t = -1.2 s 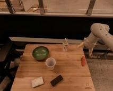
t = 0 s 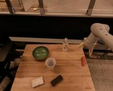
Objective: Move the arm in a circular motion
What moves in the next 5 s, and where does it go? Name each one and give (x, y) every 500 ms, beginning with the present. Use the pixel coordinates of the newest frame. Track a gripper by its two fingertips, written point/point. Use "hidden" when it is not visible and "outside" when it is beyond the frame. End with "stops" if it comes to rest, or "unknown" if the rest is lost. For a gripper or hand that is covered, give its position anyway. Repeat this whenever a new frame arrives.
robot's right gripper: (78, 50)/(90, 55) (79, 51)/(88, 55) (82, 52)/(85, 53) (80, 49)/(81, 49) (72, 50)/(73, 50) (68, 54)/(69, 54) (76, 56)/(77, 56) (81, 49)/(82, 49) (73, 49)/(73, 49) (69, 55)/(70, 55) (81, 58)/(81, 58)

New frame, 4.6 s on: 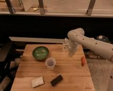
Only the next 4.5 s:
robot's right gripper: (70, 57)/(71, 57) (83, 58)/(83, 58) (83, 49)/(83, 50) (73, 49)/(73, 49) (69, 56)/(70, 56) (77, 59)/(77, 59) (81, 53)/(82, 53) (74, 51)/(75, 51) (71, 56)/(72, 56) (80, 58)/(81, 58)

